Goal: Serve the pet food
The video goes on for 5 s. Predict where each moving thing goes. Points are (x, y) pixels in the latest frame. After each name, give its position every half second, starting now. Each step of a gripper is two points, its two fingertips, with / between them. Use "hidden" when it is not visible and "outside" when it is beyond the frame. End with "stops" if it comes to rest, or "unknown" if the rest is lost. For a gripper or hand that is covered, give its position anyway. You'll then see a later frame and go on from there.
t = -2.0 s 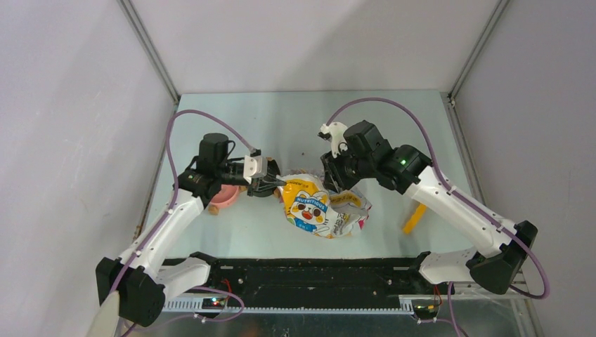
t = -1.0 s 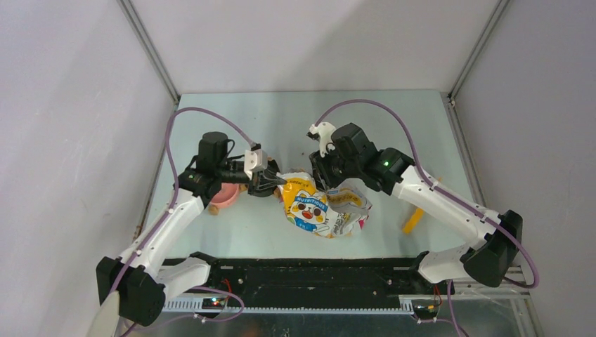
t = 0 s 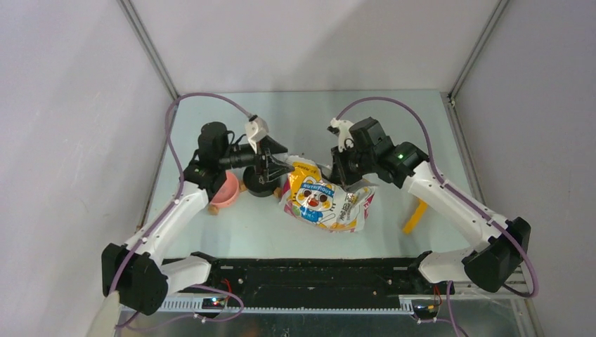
printed pet food bag: (328, 196) (328, 197) (328, 197) (328, 196) (329, 194) (342, 184) (350, 174) stops
robot's left gripper: (288, 151)/(294, 167) (292, 143)/(311, 154) (304, 170)/(322, 170) (311, 169)/(326, 167) (325, 167)/(325, 167) (333, 155)/(333, 155) (329, 127)/(329, 127) (317, 125)/(317, 125) (307, 116)/(329, 124) (304, 117)/(329, 124) (252, 145)/(279, 146)
robot's right gripper: (330, 181)/(330, 181) (325, 179)/(325, 179) (324, 176)/(324, 176) (325, 174)/(325, 174) (328, 174)/(328, 174) (374, 144)/(374, 144) (392, 143)/(392, 143) (383, 141)/(383, 141) (378, 139)/(384, 140) (366, 132)/(392, 136) (391, 135)/(417, 142)

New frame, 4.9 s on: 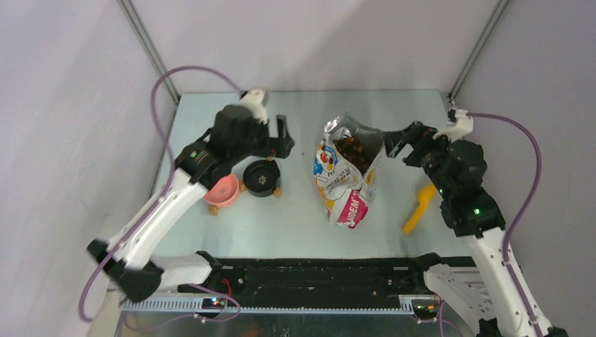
yellow plastic scoop: (422, 205) (422, 205) (422, 205) (422, 205) (421, 204) (420, 200) (417, 194) (413, 192) (408, 190) (399, 187) (381, 166)
robot's left gripper: (265, 137)/(292, 141) (241, 172)/(267, 167) (245, 173)/(270, 168) (245, 174)/(270, 170) (248, 174)/(273, 170) (247, 174)/(272, 170) (260, 175)/(283, 173) (326, 169)/(346, 189) (364, 181)/(381, 205) (384, 192)/(400, 217) (349, 191)/(367, 217)
robot's right gripper: (385, 132)/(410, 138) (411, 154)/(436, 170) (432, 170)/(450, 190) (426, 178)/(444, 195) (422, 185)/(438, 199) (422, 186)/(430, 192) (422, 165)/(429, 172) (425, 163)/(431, 171) (417, 156)/(423, 165) (406, 169)/(413, 177) (379, 152)/(387, 159)

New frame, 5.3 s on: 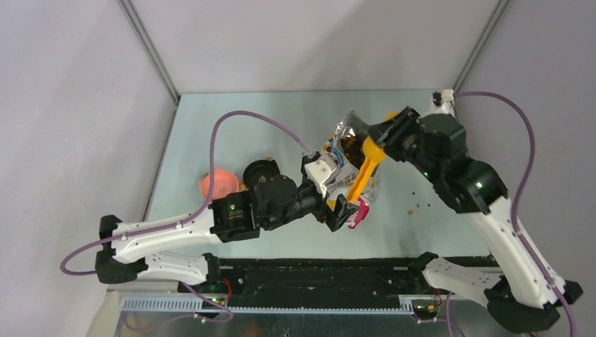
yellow plastic scoop: (372, 155) (364, 147) (362, 146) (361, 132) (340, 135) (328, 153) (325, 167) (323, 180) (323, 177) (317, 165) (319, 159)
robot's left gripper: (337, 180)/(358, 206) (332, 168)/(350, 182) (340, 173)/(345, 177) (338, 170)/(343, 173) (325, 161)/(329, 163) (303, 208)/(305, 210) (304, 225)/(305, 227) (304, 228)/(305, 230) (304, 229)/(305, 230) (274, 180)/(288, 190) (291, 166)/(301, 173)
robot's right gripper: (368, 128)/(376, 134) (365, 119)/(372, 126) (364, 118)/(370, 126) (362, 127)/(379, 140) (364, 136)/(386, 129) (352, 159)/(358, 131) (344, 176)/(343, 142) (340, 176)/(332, 152) (330, 158)/(330, 157) (331, 146)/(331, 146) (338, 151)/(339, 151)

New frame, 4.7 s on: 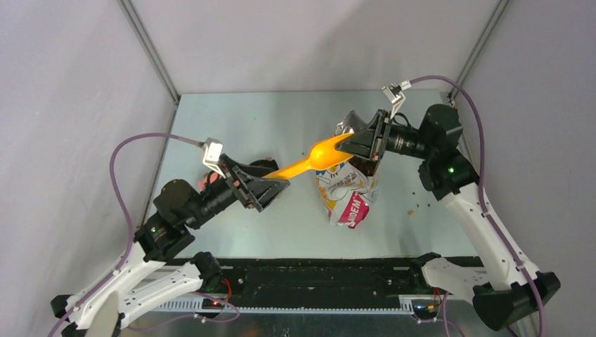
yellow plastic scoop: (315, 160) (321, 159) (325, 158) (322, 156) (327, 163) (327, 161) (323, 161) (324, 161) (324, 160) (315, 154) (303, 154)
robot's left gripper: (275, 169)/(289, 179) (295, 165)/(301, 169) (298, 164)/(302, 168) (295, 159)/(298, 161) (300, 166)/(302, 167) (302, 167)/(306, 172) (296, 178)/(303, 184) (300, 176)/(304, 180) (302, 175)/(304, 176) (293, 171)/(296, 172) (281, 167)/(284, 167)
robot's right gripper: (336, 144)/(336, 144) (340, 149)/(341, 149) (342, 148)/(343, 148) (350, 145)/(362, 145) (346, 147)/(353, 144) (345, 147)/(346, 147) (345, 146)/(346, 146) (344, 149)/(344, 148) (343, 149)/(343, 149) (346, 146)/(355, 143) (376, 132)/(400, 134)

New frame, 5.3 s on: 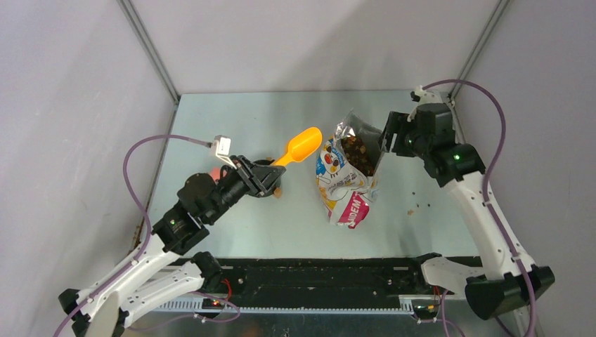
printed pet food bag: (349, 171) (338, 173) (327, 175) (320, 177) (320, 178) (320, 178) (324, 180) (335, 182) (340, 182) stops
yellow plastic scoop: (296, 152) (286, 155) (283, 162) (293, 173) (299, 178) (294, 185) (298, 185) hidden (326, 168) (323, 168) (316, 169)
robot's left gripper: (280, 166)/(283, 166) (276, 167)/(280, 168) (264, 179)/(268, 179) (278, 178)/(282, 177) (293, 178)/(299, 175) (284, 184)/(290, 182) (300, 185)/(305, 184) (313, 188)/(317, 186) (309, 174)/(312, 173) (305, 180)/(307, 178) (296, 174)/(300, 172)
robot's right gripper: (380, 140)/(400, 142) (353, 147)/(353, 147) (321, 149)/(321, 149) (316, 151)/(316, 151) (317, 149)/(317, 149) (319, 146)/(319, 146) (326, 146)/(326, 146) (345, 148)/(345, 148) (353, 147)/(353, 147) stops

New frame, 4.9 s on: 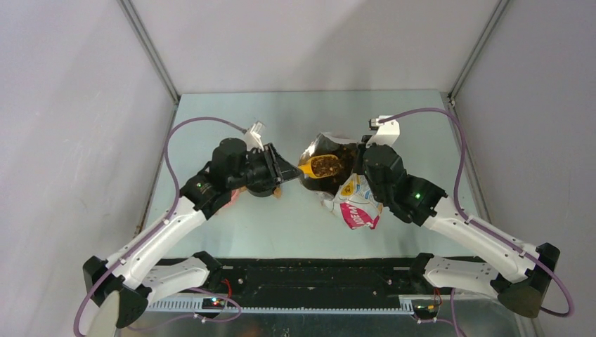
yellow plastic scoop: (318, 168) (318, 170) (325, 166) (329, 161) (330, 162) (329, 163) (315, 159) (300, 156) (271, 154) (259, 171) (249, 182)
robot's left gripper: (298, 173)/(301, 172) (298, 177)/(302, 176) (303, 174)/(304, 171) (301, 173)/(301, 170) (310, 169)/(309, 166) (305, 173)/(303, 170) (289, 174)/(288, 172) (280, 172)/(279, 170) (255, 171)/(254, 169) (245, 185)/(245, 182) (237, 197)/(238, 193)

